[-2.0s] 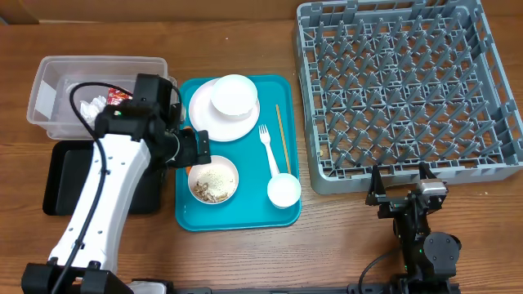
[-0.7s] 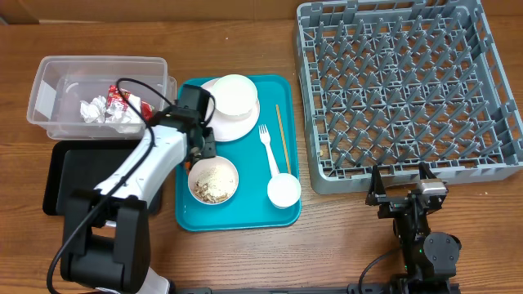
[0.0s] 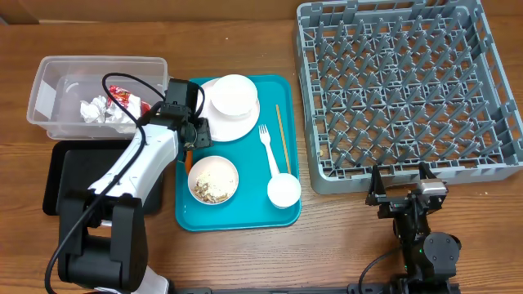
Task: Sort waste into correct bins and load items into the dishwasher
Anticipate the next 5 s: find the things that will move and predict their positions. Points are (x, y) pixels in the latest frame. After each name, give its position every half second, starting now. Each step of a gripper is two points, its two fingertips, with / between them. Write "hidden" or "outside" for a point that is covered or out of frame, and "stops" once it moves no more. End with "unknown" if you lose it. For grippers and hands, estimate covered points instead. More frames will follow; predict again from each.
orange carrot: (188, 150) (188, 150) (188, 150) (188, 150) (188, 150) (187, 150) (188, 150) (189, 149) (190, 149) (187, 147) (180, 123)
robot's left gripper: (179, 140)/(201, 137) (181, 139)/(200, 136) (179, 144)/(199, 141) (180, 148)/(200, 145) (180, 146)/(200, 144) (179, 147)/(204, 143) (185, 147)/(195, 146) (185, 147)/(193, 146) (185, 150)/(192, 149) (182, 152)/(185, 151) (172, 121)/(177, 120)

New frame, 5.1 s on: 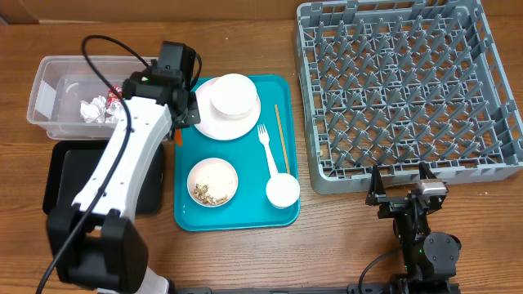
orange carrot: (179, 117) (137, 130) (113, 169) (100, 194) (99, 201) stops
robot's left gripper: (170, 118)/(175, 117) (133, 129)/(138, 126) (99, 170)/(101, 166) (94, 205)/(95, 200) (97, 207)/(98, 202) (97, 205)/(98, 201) (98, 208)/(101, 196) (91, 207)/(99, 187) (86, 168)/(98, 148) (180, 139)/(194, 129) (230, 142)/(260, 138)

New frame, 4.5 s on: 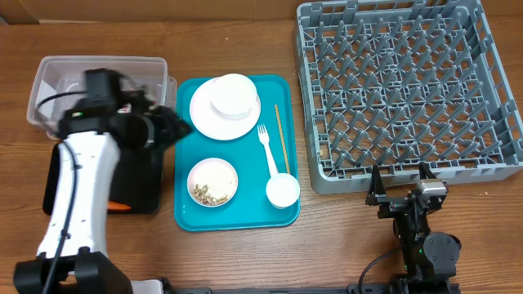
robot's left gripper: (180, 139)/(194, 129) (230, 142)/(260, 138) (240, 154)/(256, 155) (230, 160)/(240, 159) (226, 169)/(239, 167) (228, 166)/(238, 164) (227, 172)/(238, 170) (230, 176)/(242, 175) stops

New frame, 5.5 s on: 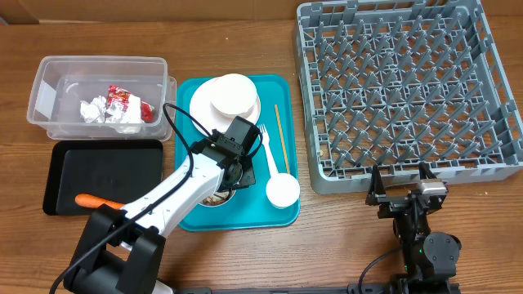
pale pink bowl: (212, 182) (208, 182) (206, 182) (206, 182) (207, 182) (207, 182) (207, 182) (206, 181) (205, 180) (203, 165) (195, 151)
rice and food scraps: (212, 188) (208, 188) (206, 188) (206, 188) (207, 188) (207, 188) (207, 188) (206, 187) (205, 186) (203, 171) (195, 158)
robot's left gripper: (232, 180)/(239, 178) (225, 176)/(232, 175) (226, 176)/(231, 175) (227, 177)/(231, 176) (229, 178)/(234, 177) (228, 179)/(235, 177) (228, 179)/(235, 177) (230, 179)/(230, 179) (230, 178)/(230, 178) (231, 172)/(231, 172) (228, 146)/(228, 146)

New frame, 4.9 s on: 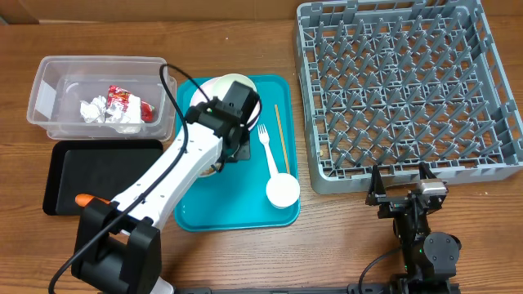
pale pink bowl: (201, 152) (172, 147) (143, 143) (109, 160) (111, 154) (116, 159) (126, 160) (141, 147) (127, 147) (130, 147) (133, 148)
rice and food scraps: (201, 158) (172, 154) (142, 149) (109, 165) (110, 161) hidden hidden hidden (120, 182) stops
robot's left gripper: (227, 153)/(227, 153) (212, 138)/(212, 138) (167, 139)/(167, 139) (130, 153)/(130, 153) (135, 147)/(135, 147) (133, 145)/(133, 145) (146, 154)/(146, 154) (150, 141)/(151, 141) (137, 143)/(138, 143) stops

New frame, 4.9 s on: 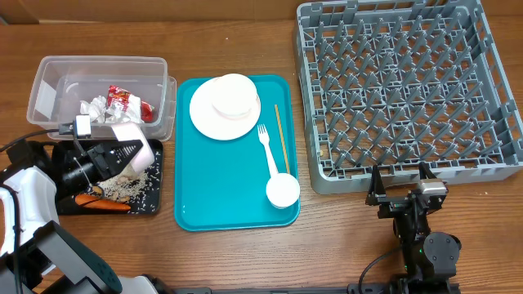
pale pink bowl: (132, 148) (134, 150) (132, 147) (128, 150) (127, 154) (133, 154) (138, 153) (130, 151) (122, 150) stops
robot's left gripper: (141, 143)/(141, 143) (141, 142)/(141, 142) (138, 138)/(138, 138) (135, 141)/(135, 141) (129, 144)/(129, 144) (129, 145)/(130, 144) (128, 144)/(129, 144) (116, 142)/(116, 142) (105, 149)/(105, 149) (104, 148)/(104, 148) (108, 152)/(108, 152)

